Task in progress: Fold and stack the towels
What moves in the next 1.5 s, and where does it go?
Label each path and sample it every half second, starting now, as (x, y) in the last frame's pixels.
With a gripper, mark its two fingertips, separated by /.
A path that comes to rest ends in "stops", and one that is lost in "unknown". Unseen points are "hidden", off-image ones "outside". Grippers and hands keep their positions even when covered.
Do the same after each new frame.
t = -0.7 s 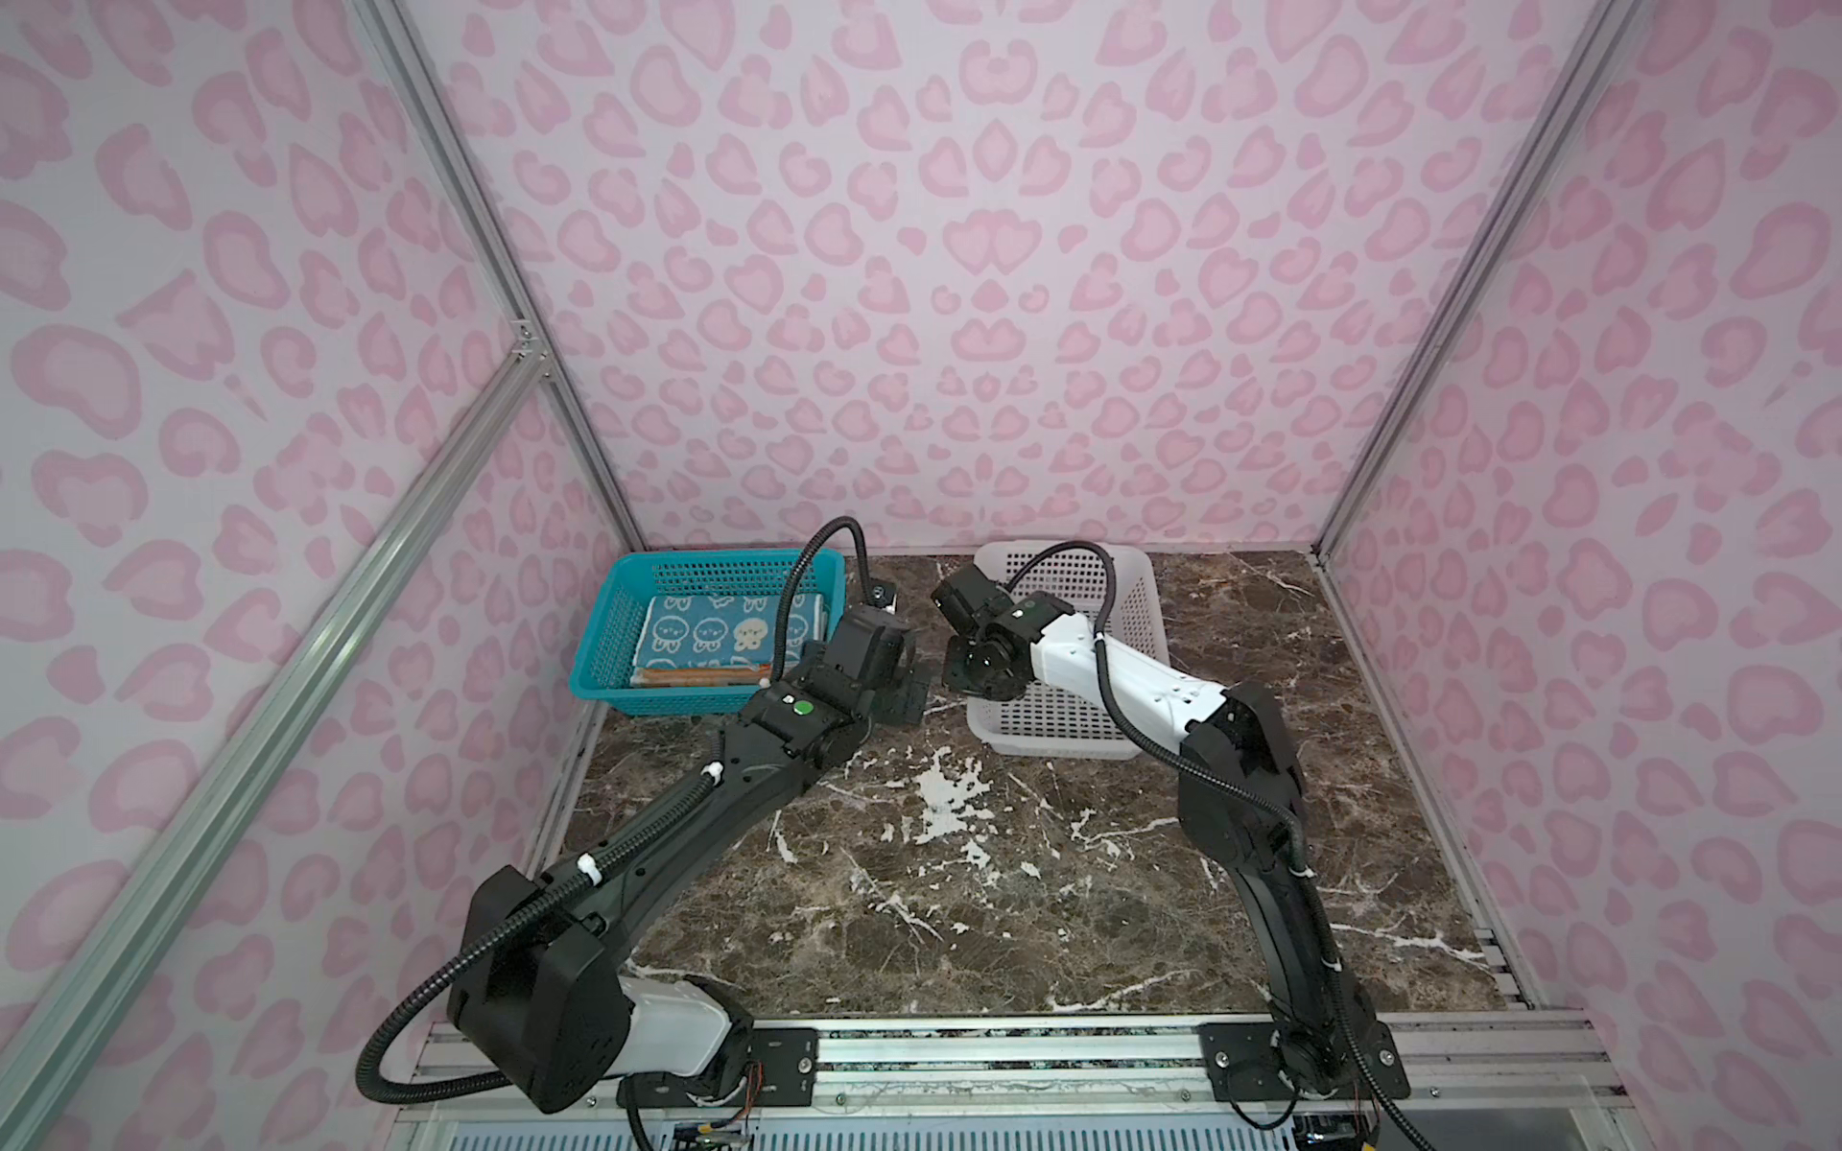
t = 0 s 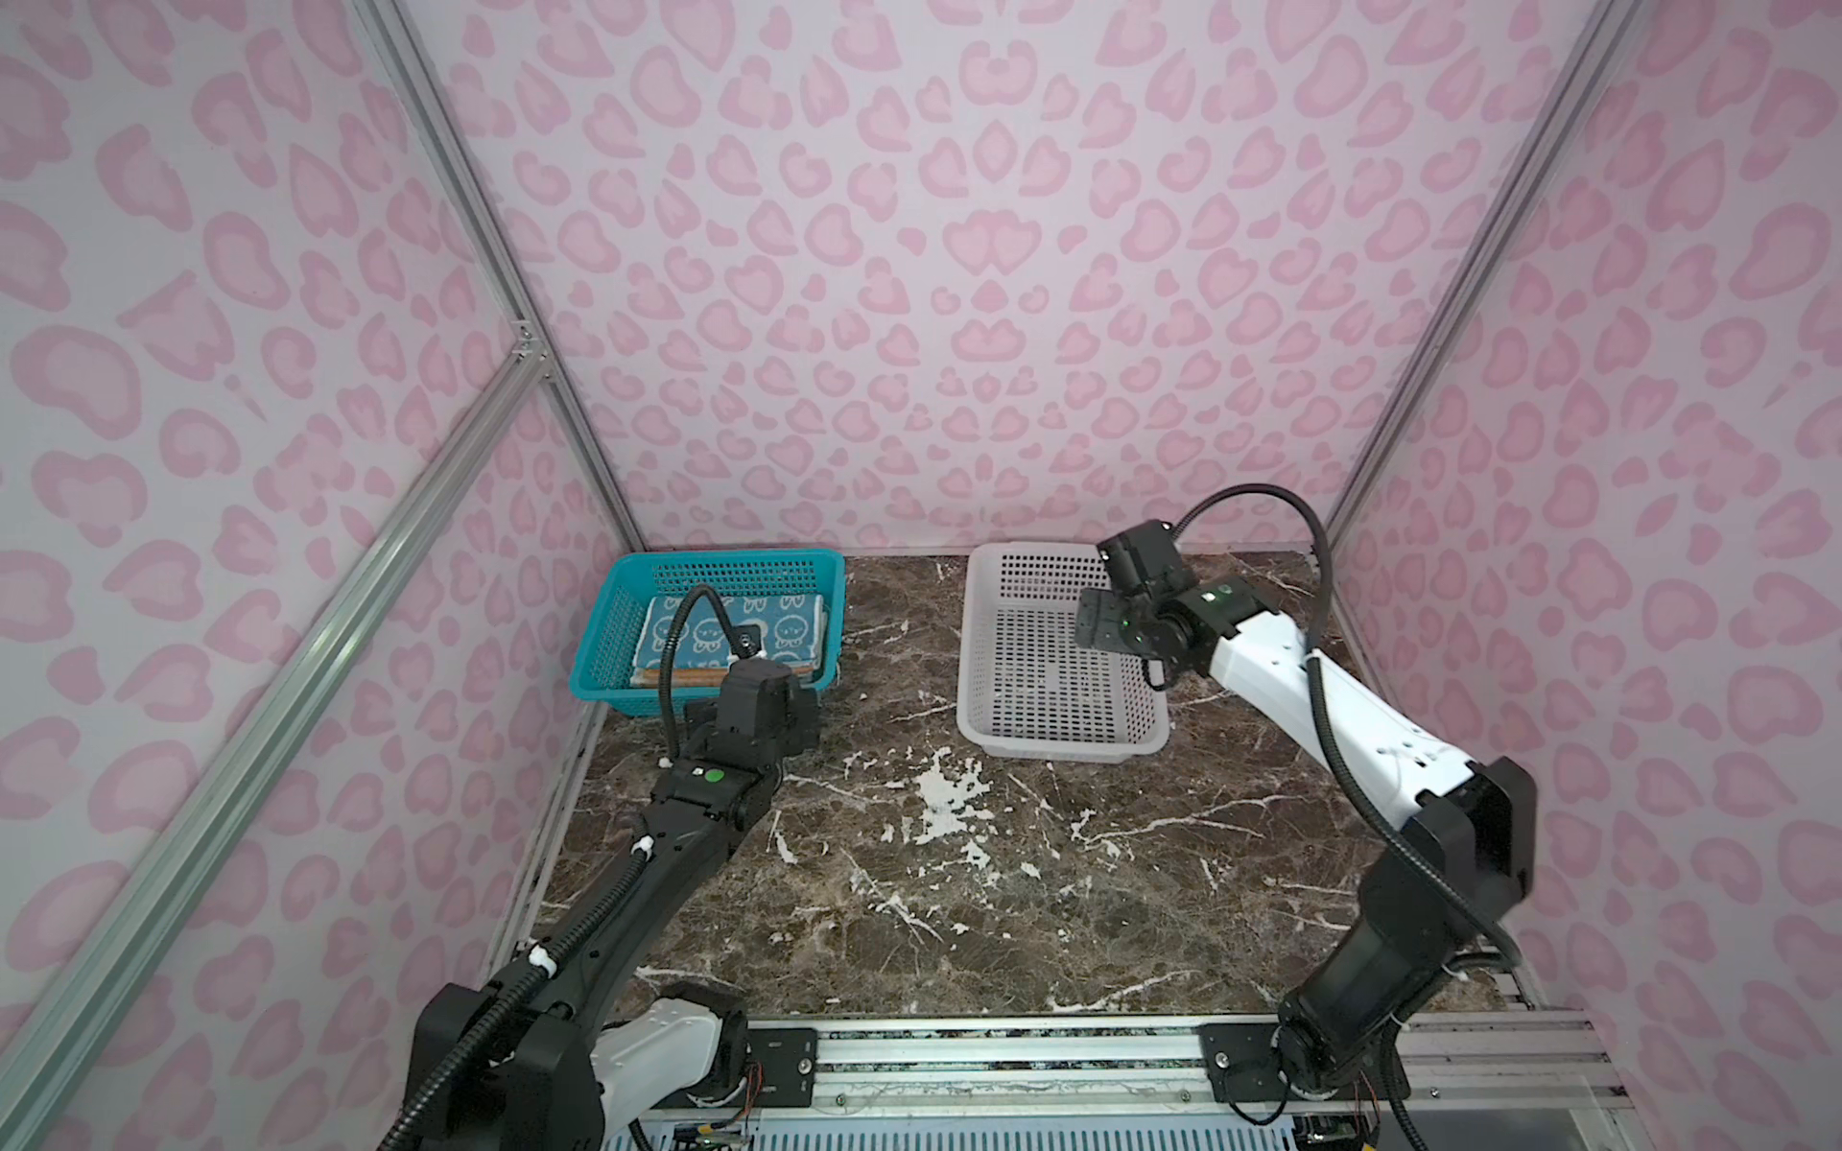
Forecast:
robot's left gripper: (716, 703)/(795, 696) (672, 759)/(745, 737) (687, 724)/(759, 708) (699, 713)/(769, 702)
robot's right gripper: (1091, 619)/(1167, 631) (1261, 729)/(1339, 754) (1256, 709)/(1333, 734) (1234, 696)/(1310, 713)

